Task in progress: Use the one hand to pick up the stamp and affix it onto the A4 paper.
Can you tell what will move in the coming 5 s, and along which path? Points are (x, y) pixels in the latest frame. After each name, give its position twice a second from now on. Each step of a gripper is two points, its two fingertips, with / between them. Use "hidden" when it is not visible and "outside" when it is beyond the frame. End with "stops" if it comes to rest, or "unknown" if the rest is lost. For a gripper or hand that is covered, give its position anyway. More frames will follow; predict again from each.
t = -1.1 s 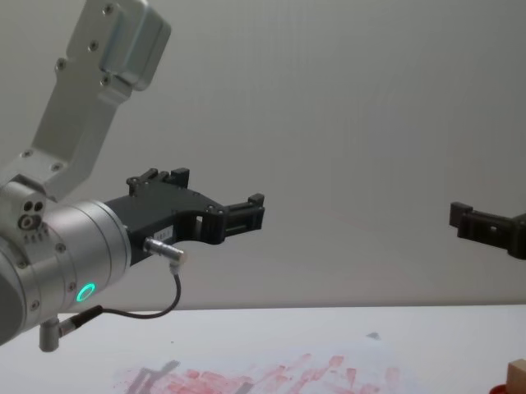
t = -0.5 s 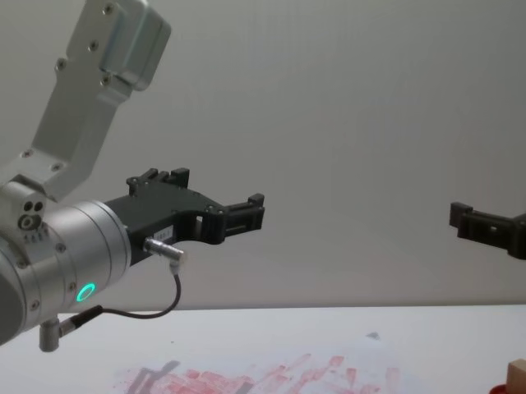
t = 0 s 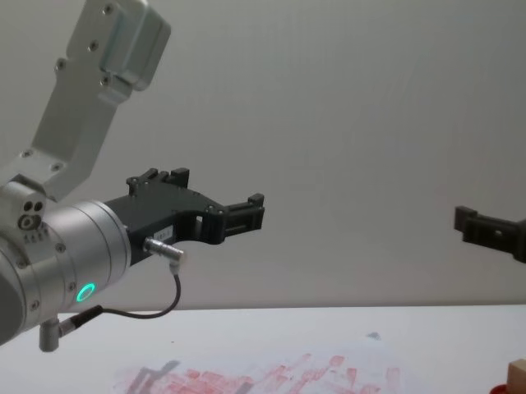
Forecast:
wooden stamp: (520, 380) (520, 380) (520, 380) (520, 380) (520, 380) (520, 379) (522, 376) (523, 373) (469, 340) (421, 327) (396, 392)
right gripper: (461, 218)/(524, 198) outside outside outside (516, 388)/(524, 364) (508, 381)/(524, 363) (511, 374)/(524, 361) (514, 366)/(524, 359) (455, 330)/(473, 321) (403, 315)/(425, 305) (378, 385)/(399, 373)

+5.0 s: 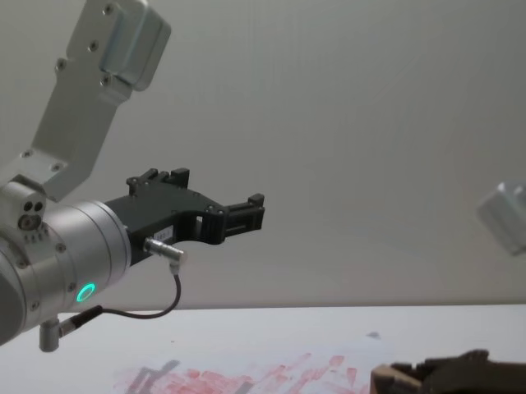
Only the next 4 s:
wooden stamp: (396, 392) (389, 392) (385, 387) (423, 299) (473, 282) hidden hidden (524, 374) (524, 378)
right gripper: (378, 385)/(399, 373) (372, 392)/(392, 385) (367, 380)/(388, 367) (406, 287)/(428, 278) (456, 272)/(478, 262) outside outside (518, 368)/(524, 359) (507, 373)/(524, 363)

